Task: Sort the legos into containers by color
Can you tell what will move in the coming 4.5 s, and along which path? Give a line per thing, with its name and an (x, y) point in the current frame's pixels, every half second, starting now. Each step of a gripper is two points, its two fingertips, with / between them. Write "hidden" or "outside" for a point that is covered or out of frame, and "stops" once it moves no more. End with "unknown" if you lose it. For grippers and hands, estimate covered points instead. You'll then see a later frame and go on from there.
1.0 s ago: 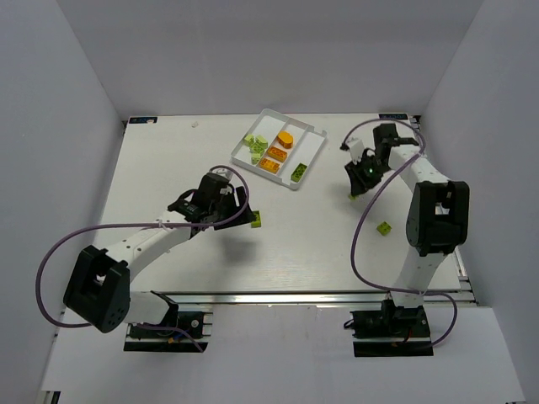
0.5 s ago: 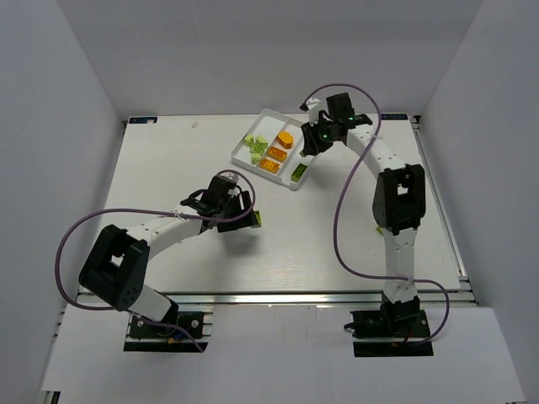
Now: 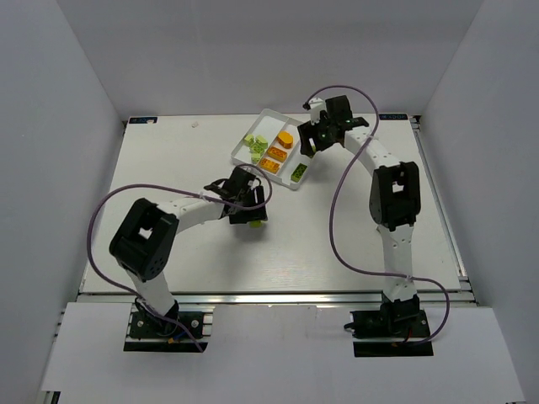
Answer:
long green lego: (256, 219) (266, 201) (287, 175) (297, 173) stops
small green square lego: hidden (384, 228) (384, 228) hidden hidden hidden (329, 153) (303, 141) hidden (307, 147)
robot's left gripper: (247, 220)/(266, 218) (257, 204)/(266, 204) (294, 158)/(303, 158) (290, 165)/(306, 166) (270, 158)/(292, 159) (226, 216)/(248, 212) (216, 232)/(237, 225) (214, 234)/(234, 224) (217, 232)/(239, 223) (225, 211)/(250, 205)
robot's right gripper: (303, 152)/(318, 143) (348, 152)/(348, 152) (374, 191)/(385, 188) (372, 215)/(391, 206) (377, 233)/(393, 223) (376, 222)/(383, 218) (323, 154)/(329, 150) (305, 146)/(312, 142) (303, 145)/(319, 136) (324, 154)/(345, 145)

